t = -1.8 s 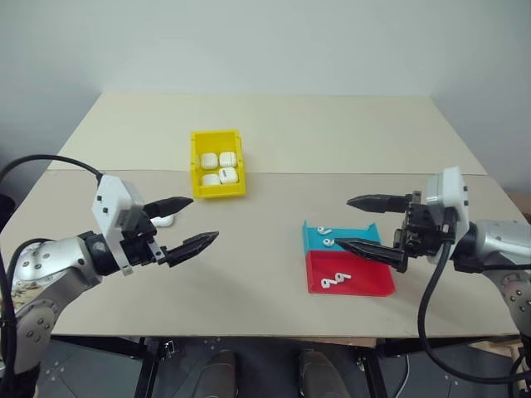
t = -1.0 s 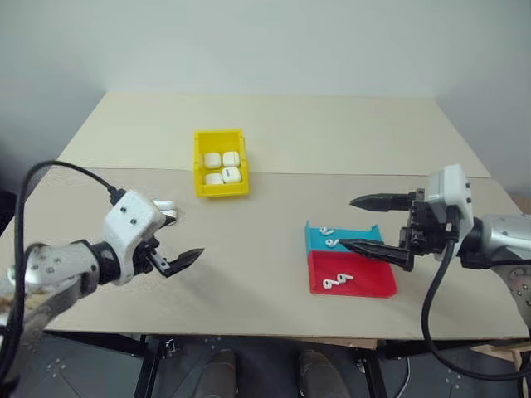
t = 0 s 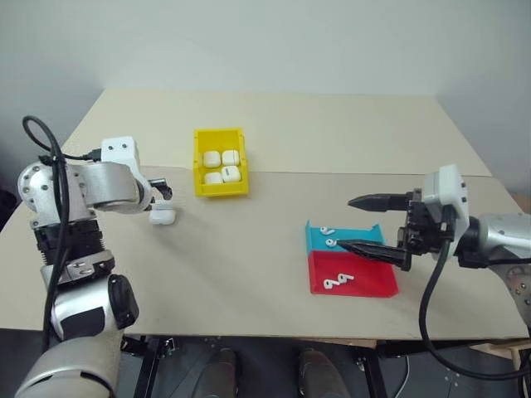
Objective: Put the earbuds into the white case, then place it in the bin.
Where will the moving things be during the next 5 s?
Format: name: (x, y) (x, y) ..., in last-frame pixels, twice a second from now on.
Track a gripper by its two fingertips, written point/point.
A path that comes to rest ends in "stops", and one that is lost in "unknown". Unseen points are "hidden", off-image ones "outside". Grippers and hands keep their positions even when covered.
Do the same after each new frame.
white earbud charging case: (162, 214) hidden hidden hidden hidden hidden (214, 161) (261, 208) (265, 220) stops
left gripper: (149, 196)/(169, 197) (149, 204)/(174, 204) (148, 212)/(178, 212) (150, 214)/(182, 214) (152, 213)/(180, 213) (163, 175)/(190, 179) (207, 156)/(231, 177) (259, 194)/(275, 234) (264, 205)/(280, 246) stops
right gripper: (348, 203)/(336, 242) (347, 202)/(335, 241) (346, 201)/(334, 240) (345, 203)/(333, 242) (345, 204)/(332, 244) (348, 206)/(337, 246) (348, 230)/(341, 264) (345, 263)/(342, 288) (348, 264)/(345, 287) (345, 267)/(342, 285) (341, 276)/(339, 282)

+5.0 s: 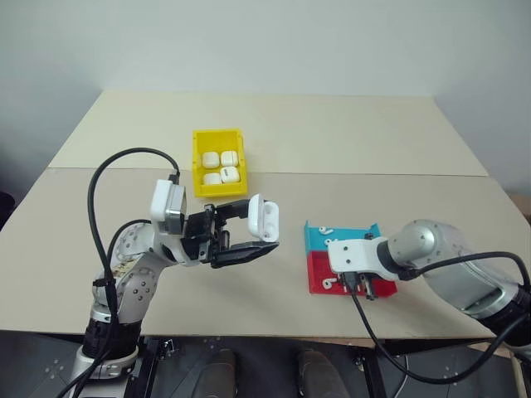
white earbud charging case: (264, 219) (263, 210) (262, 213) (262, 216) (262, 215) (262, 216) (263, 216) (263, 218) (264, 218) (265, 216) (297, 191)
white earbud: (342, 278) (342, 250) (345, 261) (348, 272) (349, 273) (349, 270) (350, 267) (350, 266) (349, 266) (345, 254) (360, 157)
left gripper: (261, 205)/(279, 244) (261, 196)/(279, 236) (260, 199)/(278, 239) (259, 202)/(277, 242) (259, 201)/(277, 241) (260, 202)/(278, 241) (260, 203)/(279, 242) (261, 204)/(279, 244) (261, 204)/(280, 244) (263, 202)/(282, 242) (295, 180)/(314, 218)
right gripper: (341, 276)/(339, 282) (339, 245)/(336, 254) (342, 255)/(338, 267) (344, 265)/(341, 280) (347, 264)/(342, 286) (349, 262)/(346, 283) (352, 260)/(349, 280) (352, 260)/(350, 276) (350, 264)/(349, 271) (347, 249)/(344, 259) (361, 147)/(353, 160)

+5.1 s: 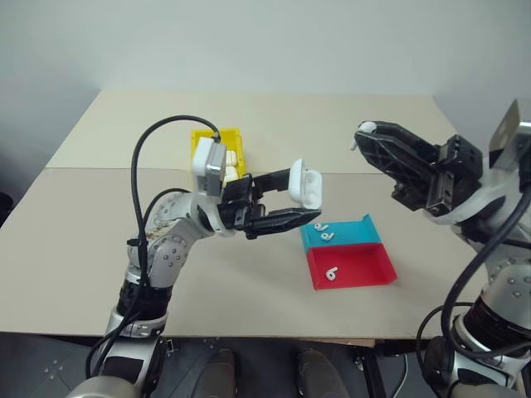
white earbud charging case: (305, 185) (308, 184) (309, 186) (304, 187) (283, 180) (275, 178) (271, 179) (269, 180) (269, 182) (269, 184) (272, 185)
white earbud: (363, 133) (320, 164) (316, 172) (310, 181) (288, 174) (279, 170) (275, 171) (272, 172) (271, 174) (272, 177) (275, 177)
left gripper: (303, 174)/(322, 211) (305, 176)/(324, 209) (306, 177)/(324, 211) (302, 179)/(320, 214) (280, 172)/(301, 204) (271, 169)/(294, 199) (266, 171)/(290, 200) (265, 172)/(289, 201) (264, 174)/(288, 203) (264, 176)/(289, 205) (267, 176)/(292, 206)
right gripper: (365, 123)/(355, 136) (322, 154)/(312, 168) (317, 163)/(308, 177) (326, 150)/(307, 190) (327, 174)/(323, 209) (326, 214)/(333, 234) (321, 227)/(334, 243) (323, 230)/(334, 243) (327, 232)/(334, 241) (334, 231)/(339, 239) (336, 229)/(341, 240)

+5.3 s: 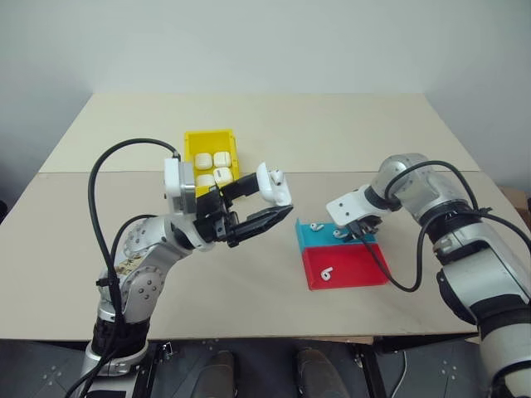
white earbud charging case: (274, 185) (275, 184) (274, 184) (274, 185) (282, 177) (294, 171) (297, 172) (294, 177) (302, 186) (298, 185) (254, 160)
white earbud: (277, 177) (278, 176) (277, 176) (277, 178) (286, 170) hidden hidden (300, 170) (306, 182) hidden hidden
white earbud: (339, 234) (339, 233) (339, 233) (340, 231) (352, 189) (327, 163) (304, 172) (301, 187) (308, 194) hidden hidden
left gripper: (269, 176)/(294, 206) (270, 175)/(295, 205) (269, 176)/(294, 205) (269, 177)/(293, 207) (278, 169)/(300, 200) (291, 163)/(312, 195) (294, 165)/(314, 198) (292, 170)/(311, 202) (299, 178)/(317, 206) (293, 177)/(312, 201) (245, 156)/(269, 167)
right gripper: (338, 227)/(343, 241) (336, 227)/(341, 242) (337, 229)/(339, 239) (339, 226)/(340, 236) (354, 181)/(349, 195) (331, 154)/(321, 167) (304, 163)/(296, 181) (302, 177)/(295, 203) (304, 175)/(302, 184) (307, 178)/(307, 182) (311, 185)/(311, 188)

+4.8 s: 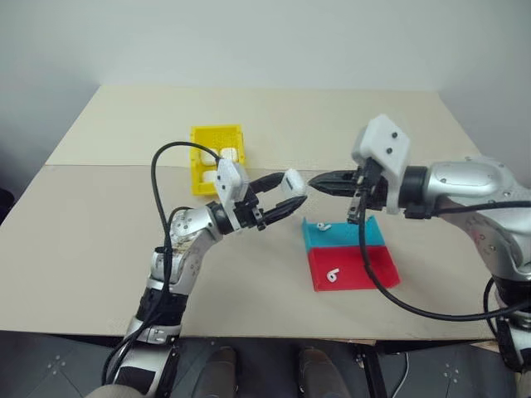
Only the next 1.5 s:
white earbud charging case: (293, 184) (195, 124) (213, 128) hidden
left gripper: (287, 175)/(307, 197) (182, 127)/(212, 123) (198, 129)/(227, 127) (191, 146)/(233, 143)
right gripper: (309, 181)/(309, 184) (314, 191)/(314, 193) (303, 192)/(302, 196) (299, 193)/(298, 197)

